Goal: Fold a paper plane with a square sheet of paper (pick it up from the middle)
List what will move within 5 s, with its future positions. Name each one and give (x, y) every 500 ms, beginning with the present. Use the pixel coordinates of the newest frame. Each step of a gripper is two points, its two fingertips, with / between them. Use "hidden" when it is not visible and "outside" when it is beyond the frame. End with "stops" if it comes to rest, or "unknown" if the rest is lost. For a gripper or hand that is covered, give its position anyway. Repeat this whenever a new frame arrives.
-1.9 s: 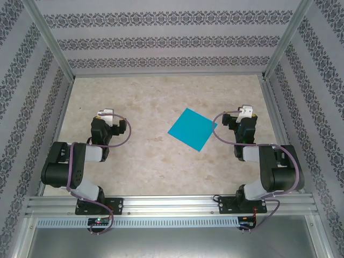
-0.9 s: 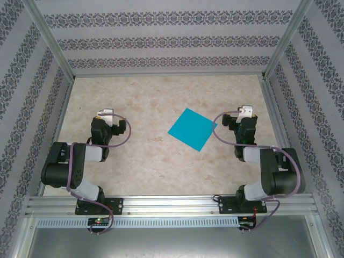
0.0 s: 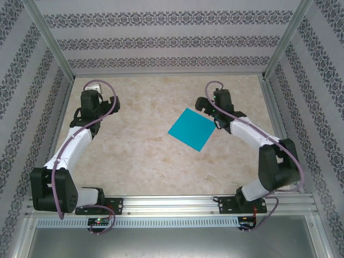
teal paper sheet: (192, 129) (192, 129) (188, 127) (178, 126) (178, 126) (178, 126) (178, 126) (178, 127) (177, 129) (165, 122) (172, 127)
robot's left gripper: (95, 104)/(114, 100) (101, 107)/(119, 103) (101, 108)/(120, 104) (102, 109)/(120, 105) (102, 110)/(120, 106) (103, 111)/(121, 106) (103, 111)/(121, 106) (103, 111)/(121, 107) (108, 112)/(125, 107) (122, 116)/(137, 111) (132, 120)/(147, 116)
robot's right gripper: (200, 102)/(216, 108) (186, 114)/(202, 121) (178, 115)/(193, 120) (159, 122)/(175, 120) (166, 116)/(183, 114) (167, 125)/(184, 123) (168, 126)/(183, 124) (171, 126)/(182, 125) (174, 127)/(180, 126) (160, 117)/(164, 118) (173, 124)/(179, 126)

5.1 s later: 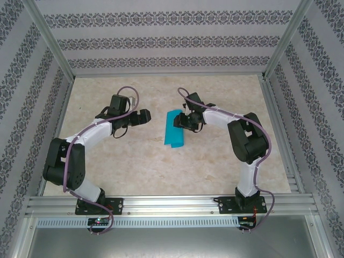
robot's left gripper: (134, 121)/(148, 117) (140, 125)/(154, 121) (157, 128)/(166, 125) (161, 127)/(167, 124) (162, 126)/(167, 124) (163, 124)/(167, 121) (167, 125)/(170, 124) (168, 125)/(170, 124) (173, 126)/(174, 126) (173, 129)/(173, 129) (173, 129)/(173, 129)
robot's right gripper: (175, 126)/(182, 128) (181, 130)/(188, 131) stops

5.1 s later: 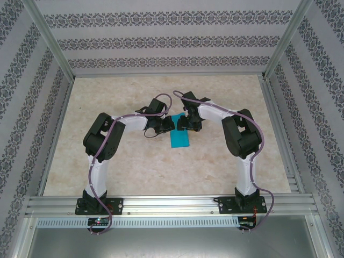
robot's right gripper: (180, 131)/(190, 132) (180, 131)/(190, 131) (179, 120)/(186, 121) (175, 128)/(175, 128) (178, 129)/(178, 129) (179, 129)/(179, 129) (187, 127)/(187, 127) (174, 125)/(174, 125) (181, 123)/(181, 123) (184, 114)/(184, 114) (176, 120)/(176, 120)

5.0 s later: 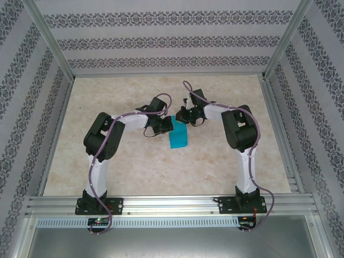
teal paper sheet: (177, 131) (177, 131) (177, 131) (178, 131) (178, 131) (178, 131) (178, 131) (178, 131) (178, 131) (174, 129) (169, 127)
robot's left gripper: (171, 132)/(171, 132) (171, 132)/(171, 132) (171, 132)/(171, 132) (171, 132)/(171, 132) (171, 132)/(171, 132) (171, 132)/(171, 132) (171, 132)/(171, 132) (171, 132)/(171, 132) (171, 131)/(171, 131) (157, 123)/(161, 122) (139, 132)/(145, 128)
robot's right gripper: (176, 120)/(176, 120) (187, 113)/(187, 113) (180, 121)/(180, 121) (179, 132)/(179, 133) (184, 140)/(184, 140) (182, 133)/(182, 133) (178, 136)/(178, 136) (185, 145)/(185, 145) (183, 147)/(183, 147) (170, 145)/(170, 145) (169, 133)/(170, 134)

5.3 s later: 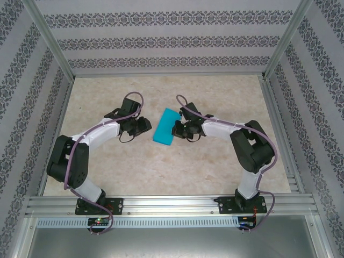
robot's left gripper: (145, 131)/(149, 128) (152, 136)/(154, 135) (152, 141)/(153, 140) (163, 141)/(164, 141) (165, 141)/(166, 141) (165, 141)/(166, 141) (165, 142)/(165, 142) (165, 141)/(165, 141) (165, 141)/(165, 141) (168, 137)/(169, 137) (170, 140)/(170, 140)
robot's right gripper: (172, 134)/(173, 134) (167, 140)/(168, 140) (161, 138)/(161, 138) (168, 132)/(168, 132) (168, 136)/(168, 136) (168, 136)/(168, 136) (171, 132)/(171, 132) (176, 123)/(176, 123) (187, 114)/(187, 114) (171, 131)/(171, 131) (171, 131)/(171, 131)

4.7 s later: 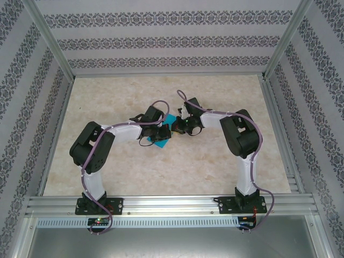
robot's left gripper: (170, 137)/(170, 137) (170, 140)/(170, 140) (166, 144)/(166, 144) (162, 149)/(162, 149) (142, 128)/(149, 126) (122, 137)/(137, 128) (127, 137)/(141, 128) (145, 146)/(155, 140) (152, 146)/(159, 142) stops
robot's right gripper: (171, 131)/(171, 131) (171, 131)/(171, 131) (171, 131)/(171, 131) (171, 131)/(171, 131) (161, 124)/(162, 125) (154, 137)/(156, 137) (165, 147)/(167, 146) (166, 137)/(167, 137) (167, 139)/(169, 139) stops

